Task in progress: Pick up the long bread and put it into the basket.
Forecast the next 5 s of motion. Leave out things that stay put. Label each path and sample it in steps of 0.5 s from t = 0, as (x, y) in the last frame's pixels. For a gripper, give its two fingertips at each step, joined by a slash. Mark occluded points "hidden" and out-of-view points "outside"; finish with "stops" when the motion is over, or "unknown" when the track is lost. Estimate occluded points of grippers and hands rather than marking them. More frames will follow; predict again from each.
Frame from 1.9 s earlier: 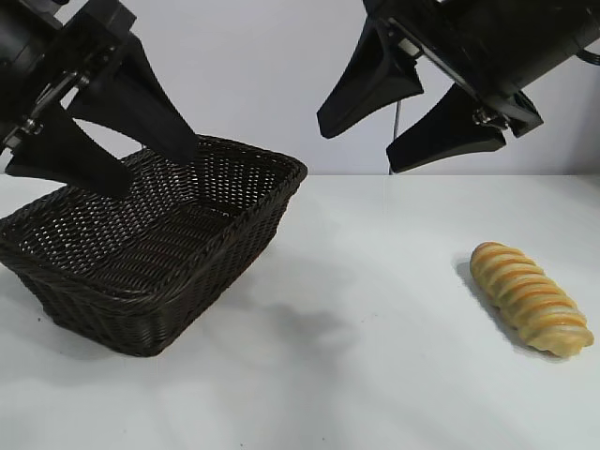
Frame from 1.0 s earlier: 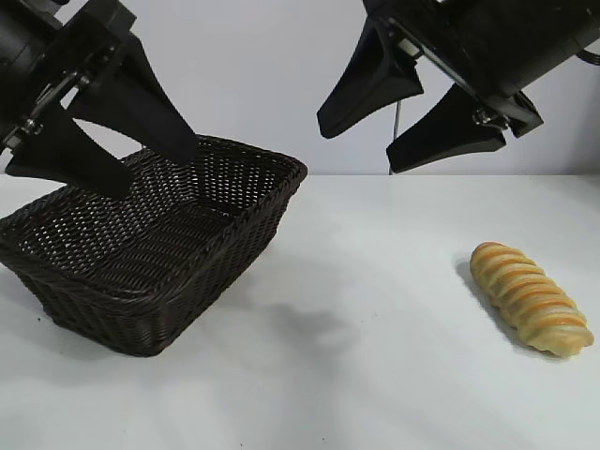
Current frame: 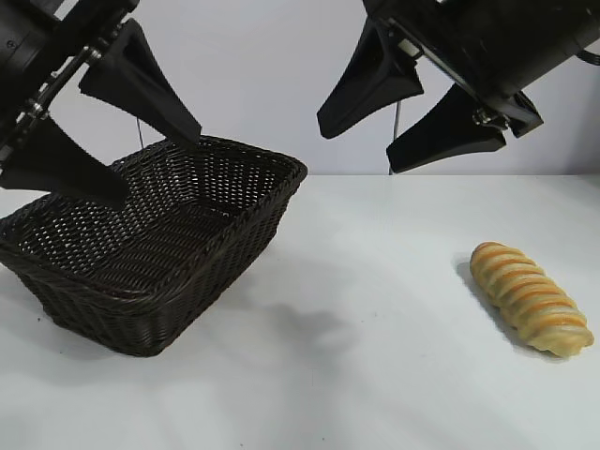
dark wicker basket: (152, 243) (152, 243) (152, 243) (152, 243) (152, 243) (163, 244) (201, 247) (233, 250) (266, 252) (266, 255) (268, 271)
left gripper: (197, 141)/(123, 204) (121, 142)/(29, 211) (92, 190)/(2, 256) (106, 241)/(22, 301) (106, 272)/(42, 326) (94, 286)/(66, 318) (95, 284)/(82, 304) (113, 268)/(97, 281) (131, 252)/(111, 258) (139, 249)/(117, 254) (147, 267)/(126, 274)

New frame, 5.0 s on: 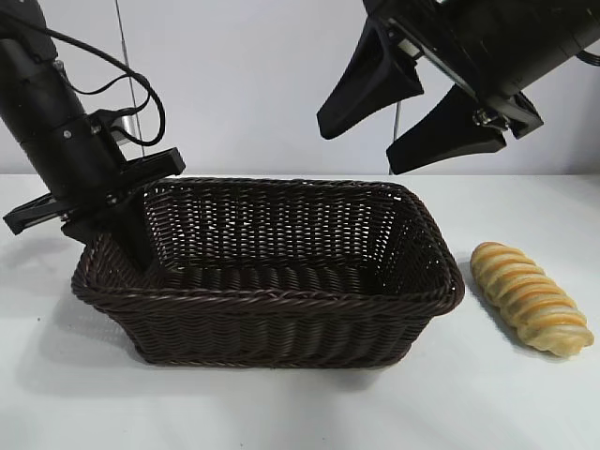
left gripper: (147, 269)/(127, 276) (142, 215)/(104, 229) (138, 162)/(82, 183) (140, 118)/(71, 148) (167, 126)/(102, 167) (183, 142)/(120, 185) stops
right gripper: (322, 131)/(391, 167) (322, 133)/(391, 169) (321, 135)/(390, 172) (321, 136)/(390, 174) (321, 137)/(391, 175) (331, 148)/(402, 182) (387, 166)/(461, 188) (488, 175)/(561, 181) (544, 191)/(598, 197) (523, 256)/(593, 257) (532, 287)/(579, 284)

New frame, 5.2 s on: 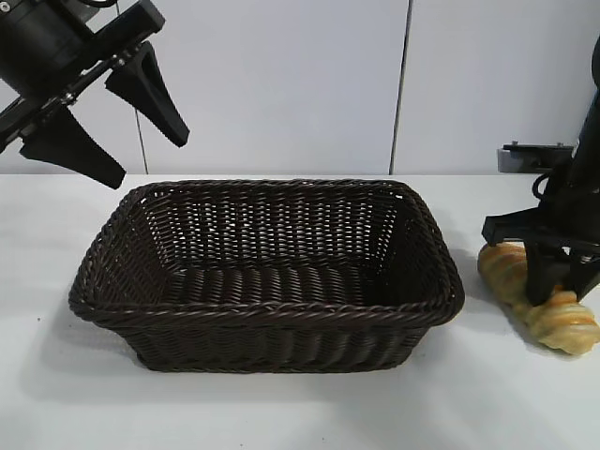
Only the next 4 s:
long ridged bread: (538, 299) (539, 271) (503, 204) (452, 146) (350, 185) (299, 238) (287, 283) (292, 287) (292, 287)
right gripper: (536, 302)/(572, 297) (543, 276)/(570, 268) (508, 208)/(534, 200) (456, 151)/(483, 143) (356, 191)/(381, 183) (308, 230)/(338, 222) (307, 219)/(359, 214) (354, 159)/(413, 161) (384, 149)/(443, 157)

